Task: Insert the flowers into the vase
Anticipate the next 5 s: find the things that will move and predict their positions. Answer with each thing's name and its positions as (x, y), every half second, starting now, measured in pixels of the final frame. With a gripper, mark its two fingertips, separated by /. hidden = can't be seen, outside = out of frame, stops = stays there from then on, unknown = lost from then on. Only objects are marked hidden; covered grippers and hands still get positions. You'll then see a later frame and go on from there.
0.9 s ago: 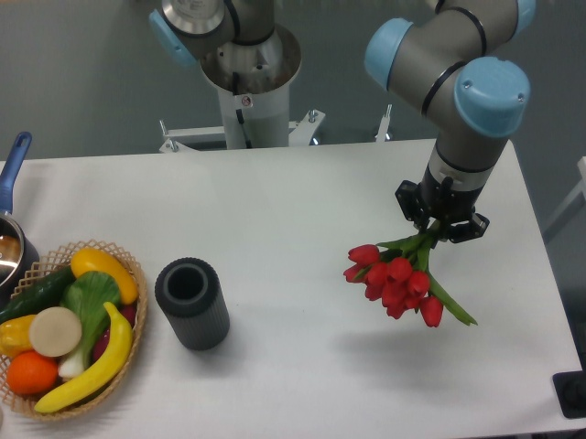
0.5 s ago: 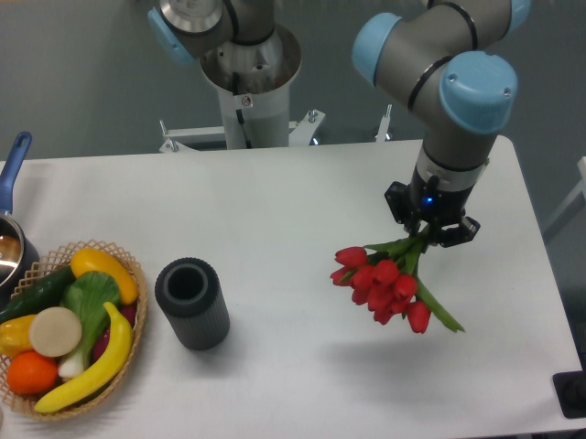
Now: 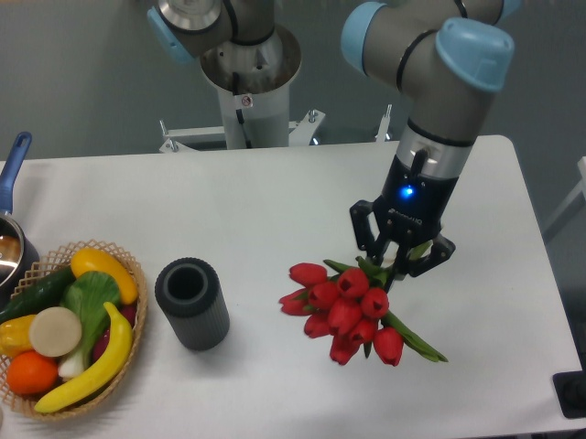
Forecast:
red tulip bouquet: (358, 305) (282, 273) (229, 211) (182, 192) (159, 205) (158, 222) (161, 242) (164, 260) (167, 252) (191, 247) (190, 248)
gripper: (382, 278)/(382, 278) (300, 288)/(300, 288) (223, 231)/(223, 231) (169, 221)/(169, 221) (151, 241)/(151, 241) (155, 246)/(155, 246) (162, 262)/(159, 256) (183, 290)/(164, 257) (198, 293)/(167, 242) (215, 288)/(181, 240) (212, 291)/(179, 244)

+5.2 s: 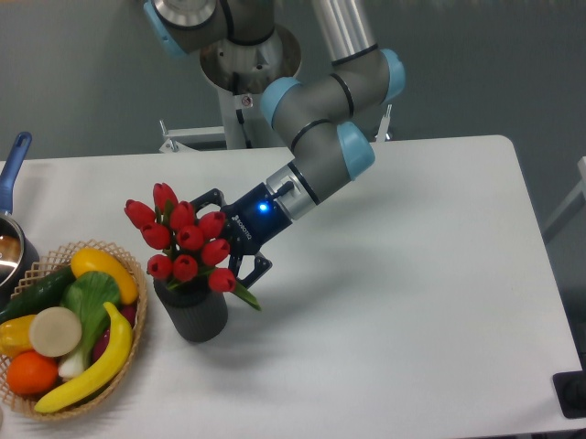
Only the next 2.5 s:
red tulip bouquet: (186, 250) (183, 271) (182, 265) (182, 259) (183, 253) (183, 248)
dark gray ribbed vase: (190, 298) (214, 305) (214, 305) (214, 301) (213, 296) (212, 292)
gripper: (206, 292)/(174, 245) (217, 289)/(177, 243) (210, 285)/(170, 240) (241, 280)/(198, 240) (317, 254)/(267, 227) (396, 233)/(347, 215)

